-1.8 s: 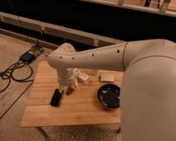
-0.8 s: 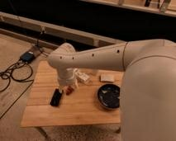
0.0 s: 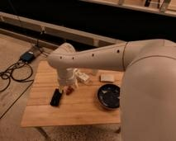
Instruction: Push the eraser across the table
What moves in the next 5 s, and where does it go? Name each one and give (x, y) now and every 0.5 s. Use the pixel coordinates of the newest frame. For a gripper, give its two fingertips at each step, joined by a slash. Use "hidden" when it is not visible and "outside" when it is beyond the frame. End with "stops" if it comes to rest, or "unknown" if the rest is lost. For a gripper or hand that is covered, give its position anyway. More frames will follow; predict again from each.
black eraser: (57, 98) (57, 98) (57, 98) (57, 98) (57, 98) (57, 98) (57, 98) (57, 98) (57, 97) (57, 95) (56, 93)
robot's right gripper: (61, 93)/(79, 91) (61, 93)/(79, 91) (64, 99)/(80, 95) (62, 110)/(78, 103) (62, 119)/(77, 110) (60, 118)/(74, 108) (59, 114)/(72, 105) (57, 110)/(69, 101) (54, 104)/(66, 96) (53, 101)/(64, 93) (51, 98)/(63, 90)

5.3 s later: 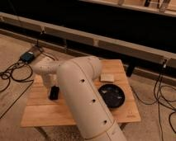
black eraser: (54, 92) (51, 93) (48, 94) (48, 94) (48, 94) (48, 94) (48, 94) (48, 94) (49, 94) (49, 93) (49, 91)
robot's right gripper: (48, 97)/(60, 89) (44, 96)/(56, 89) (42, 95)/(55, 88) (43, 96)/(55, 88) (44, 102)/(57, 93) (48, 106)/(60, 97) (50, 110)/(62, 100) (49, 109)/(60, 98) (47, 105)/(58, 94) (47, 103)/(57, 93) (46, 101)/(56, 90)

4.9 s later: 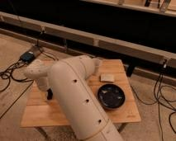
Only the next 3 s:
black eraser: (49, 92) (49, 90) (49, 87) hidden hidden hidden hidden
robot's right gripper: (47, 101)/(56, 91) (46, 99)/(55, 89) (47, 96)/(56, 85) (48, 92)/(57, 82) (49, 88)/(57, 78) (48, 84)/(55, 74) (46, 82)/(54, 71)

